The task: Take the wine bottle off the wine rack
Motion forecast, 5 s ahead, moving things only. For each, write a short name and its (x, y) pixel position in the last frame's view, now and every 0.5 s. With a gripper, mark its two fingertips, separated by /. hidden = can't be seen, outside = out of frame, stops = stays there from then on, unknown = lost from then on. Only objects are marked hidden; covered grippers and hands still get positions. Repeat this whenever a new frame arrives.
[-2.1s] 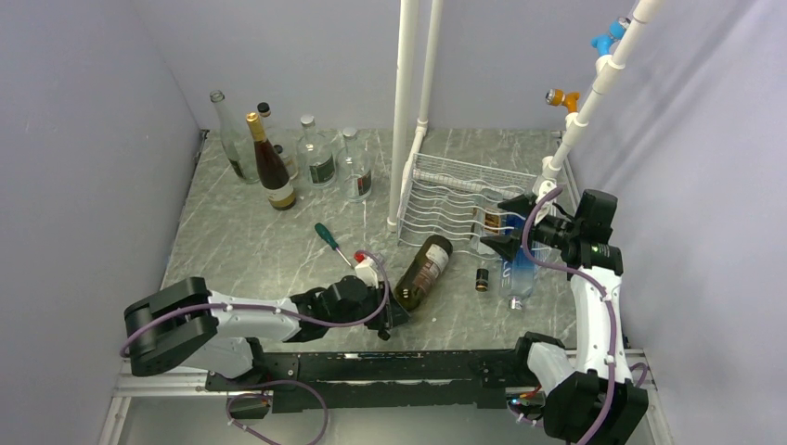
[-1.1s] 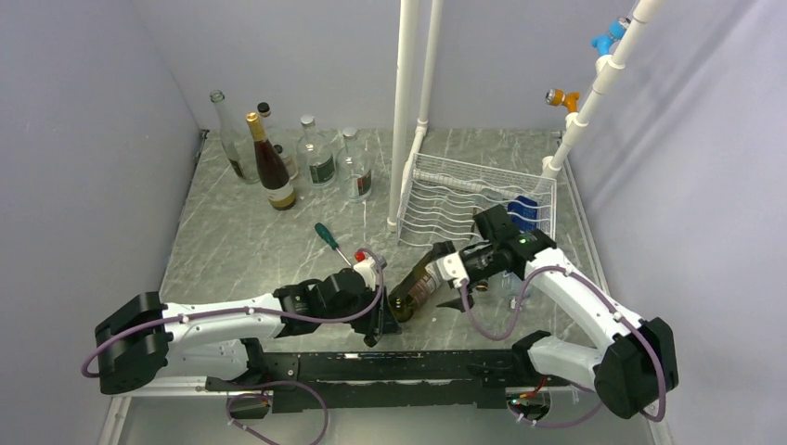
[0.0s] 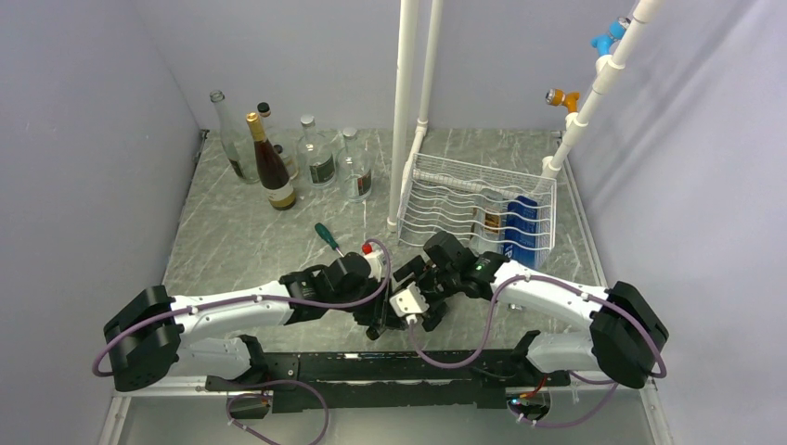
dark green wine bottle: (412, 289) (412, 289) (412, 289) (414, 289) (419, 289) (420, 288) (421, 288) (421, 282) stops
robot's left gripper: (395, 325)/(403, 325) (396, 323)/(404, 323) (395, 322)/(405, 322) (390, 313)/(408, 315) (388, 297)/(407, 305) (388, 283)/(407, 297) (377, 263)/(392, 292) (382, 260)/(395, 300) (401, 254)/(414, 293) (413, 251)/(425, 282) (422, 257)/(425, 265)

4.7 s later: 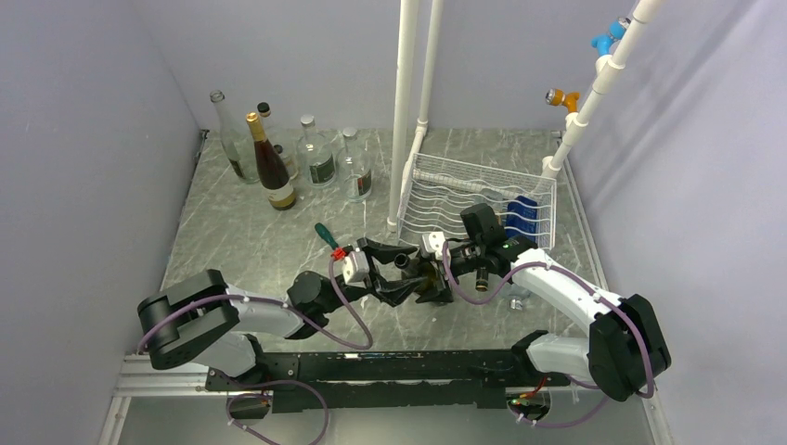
dark green wine bottle: (423, 278) (423, 277) (408, 271) (388, 264) (353, 251) (311, 230) (272, 221) (250, 208) (236, 191) (234, 182) (237, 177)
robot's left gripper: (417, 250)/(428, 276) (420, 254)/(424, 264) (405, 244)/(410, 254) (385, 238)/(391, 249) (353, 218)/(361, 226) (303, 190)/(313, 195) (253, 177)/(264, 178) (229, 168)/(240, 167) (210, 150)/(221, 148) (210, 135)/(221, 134) (217, 132)/(227, 131)
robot's right gripper: (416, 300)/(408, 268) (415, 298)/(407, 267) (415, 296)/(404, 257) (423, 293)/(412, 254) (426, 290)/(416, 250) stops

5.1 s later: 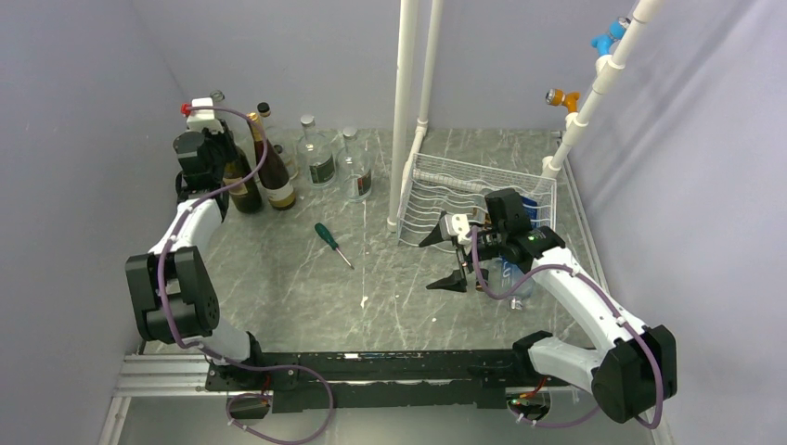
robot's left gripper: (219, 133)/(229, 132) (210, 128)/(234, 126) (188, 118)/(223, 114) (187, 153)/(224, 140) (225, 201)/(253, 183) (262, 223)/(285, 213) (303, 239)/(322, 238) (355, 258)/(374, 264) (395, 272)/(416, 281) (421, 274)/(442, 282) (431, 271)/(453, 277)
robot's right gripper: (427, 286)/(419, 246) (427, 286)/(419, 246) (427, 286)/(420, 246) (428, 285)/(422, 245) (432, 282)/(427, 241) (441, 273)/(439, 233) (449, 265)/(450, 225) (453, 261)/(456, 222) stops

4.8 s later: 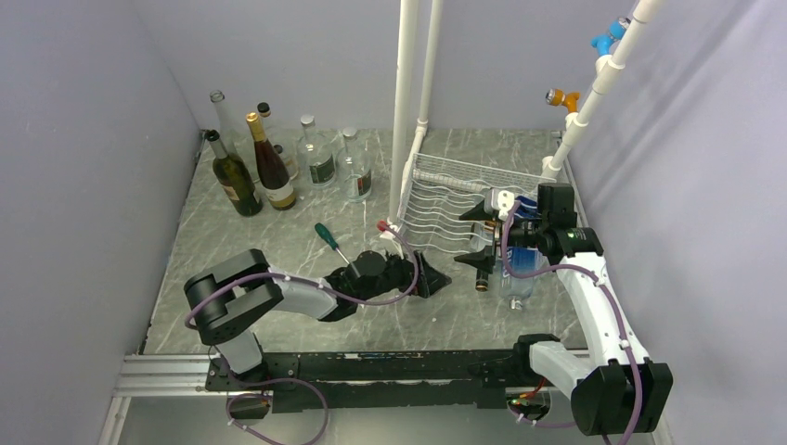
clear square bottle with black cap: (487, 238) (487, 238) (487, 238) (487, 238) (487, 238) (487, 238) (487, 238) (488, 240) (485, 245) (480, 252) (472, 262)
robot's left gripper: (428, 272)/(450, 279) (439, 269)/(462, 273) (454, 264)/(477, 268) (466, 269)/(489, 271) (472, 270)/(492, 271) (477, 272)/(493, 272) (479, 274)/(494, 274) (484, 274)/(490, 274) (478, 277)/(484, 277) (468, 285)/(474, 285) (457, 293)/(464, 293)
robot's right gripper: (455, 257)/(460, 218) (455, 255)/(460, 217) (457, 244)/(466, 207) (458, 239)/(470, 204) (459, 237)/(472, 201) stops

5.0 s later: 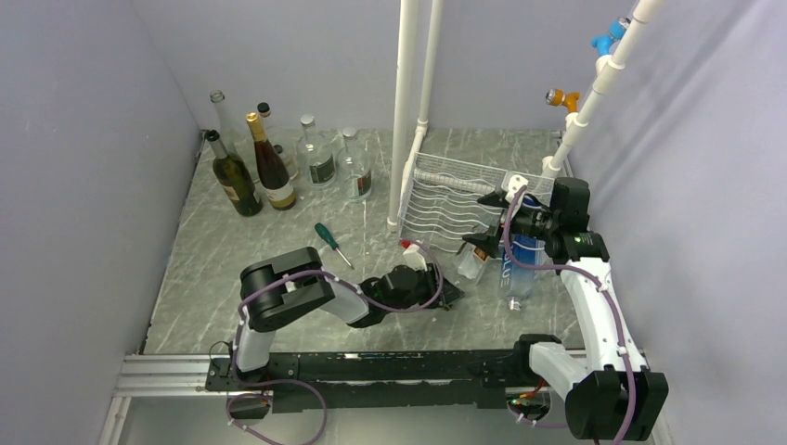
clear square bottle with black cap: (471, 263) (464, 271) (459, 277) (454, 284) (448, 286) (440, 283) stops
robot's left gripper: (457, 293)/(464, 293) (447, 301)/(453, 300) (441, 305)/(447, 305) (430, 308)/(437, 308) (419, 306)/(426, 307) (409, 297)/(416, 297) (407, 294)/(414, 292) (406, 294)/(412, 293) (404, 295)/(416, 291) (399, 282)/(415, 286) (375, 258)/(393, 271)
robot's right gripper: (463, 236)/(478, 201) (463, 236)/(477, 201) (463, 236)/(477, 201) (462, 248)/(471, 210) (454, 288)/(449, 246) (445, 305)/(433, 266) (435, 302)/(424, 264) (429, 295)/(420, 266) (428, 296)/(420, 268) stops

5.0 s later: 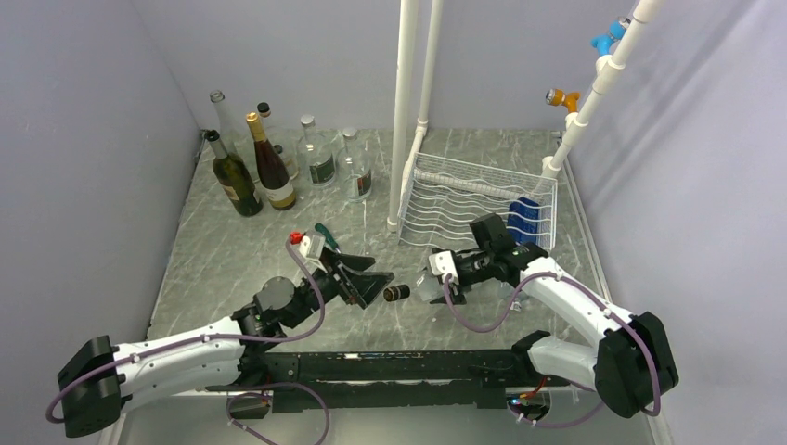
clear square bottle with black cap: (435, 284) (434, 282) (433, 282) (432, 282) (432, 282) (432, 282) (427, 282) (401, 293) (369, 288) (343, 267) (320, 235)
robot's left gripper: (374, 259)/(392, 273) (361, 257)/(379, 284) (369, 263)/(386, 300) (397, 259)/(411, 297) (413, 267)/(422, 293) (416, 274)/(420, 285) (414, 271)/(418, 282) (398, 265)/(403, 276) (369, 252)/(376, 261) (339, 228)/(348, 235) (313, 195)/(323, 199)
robot's right gripper: (430, 301)/(422, 273) (430, 299)/(423, 270) (429, 299)/(423, 270) (429, 299)/(423, 271) (429, 299)/(423, 271) (430, 299)/(423, 271) (428, 300)/(421, 265) (434, 290)/(427, 250) stops

